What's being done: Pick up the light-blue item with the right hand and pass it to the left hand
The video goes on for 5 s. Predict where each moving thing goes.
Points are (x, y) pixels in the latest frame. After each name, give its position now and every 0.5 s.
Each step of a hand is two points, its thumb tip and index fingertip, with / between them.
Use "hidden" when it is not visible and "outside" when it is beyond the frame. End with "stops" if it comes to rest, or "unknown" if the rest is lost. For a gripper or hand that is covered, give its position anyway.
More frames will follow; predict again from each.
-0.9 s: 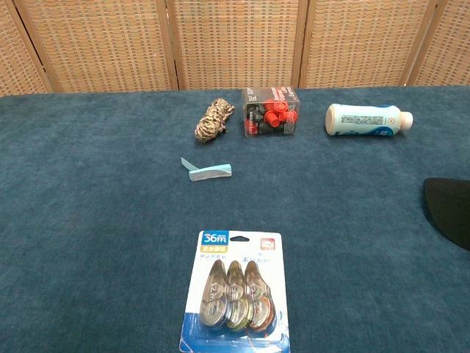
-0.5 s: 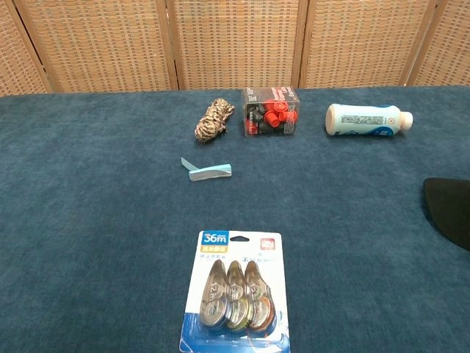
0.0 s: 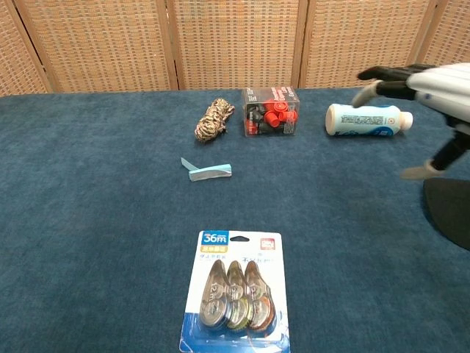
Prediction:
light-blue sticky note pad: (210, 173) (210, 173) (210, 173) (210, 173) (207, 172) (203, 156) (204, 146) (203, 146) (208, 140) (213, 138) (212, 138)
light-blue paper strip: (189, 165) (189, 165) (189, 165) (189, 165) (185, 169) (176, 155) (176, 144) (175, 144) (178, 145) (183, 138) (182, 138)
left robot hand: outside outside outside outside outside outside (98, 121)/(114, 82) (148, 129)/(151, 106) (168, 136)/(170, 126) stops
right robot hand: (402, 175)/(354, 105) (259, 163)/(234, 127) (235, 171)/(222, 151) (224, 174)/(219, 163) (219, 170)/(217, 165) (215, 153)/(211, 147) (217, 143)/(214, 137) (217, 141)/(213, 135) (221, 137)/(218, 130) (226, 134)/(222, 128) (225, 134)/(222, 128)

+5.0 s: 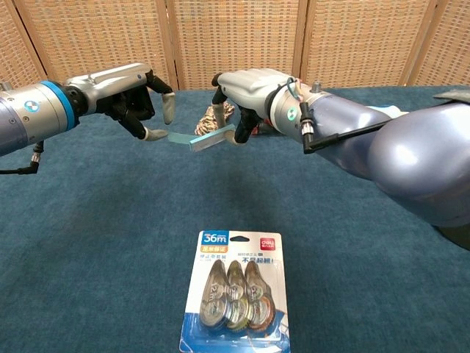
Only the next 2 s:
light-blue sticky note pad: (212, 138) (215, 137) (219, 134) (231, 134) (256, 138)
light-blue paper strip: (182, 138) (185, 138) (188, 135) (166, 132) (85, 121)
left robot hand: (167, 133)/(168, 123) (177, 138)/(179, 129) (181, 137)/(183, 131) (155, 133)/(157, 128) (76, 122)/(77, 117)
right robot hand: (225, 134)/(222, 128) (228, 132)/(224, 126) (232, 131)/(228, 125) (244, 131)/(241, 124) (267, 134)/(264, 128)

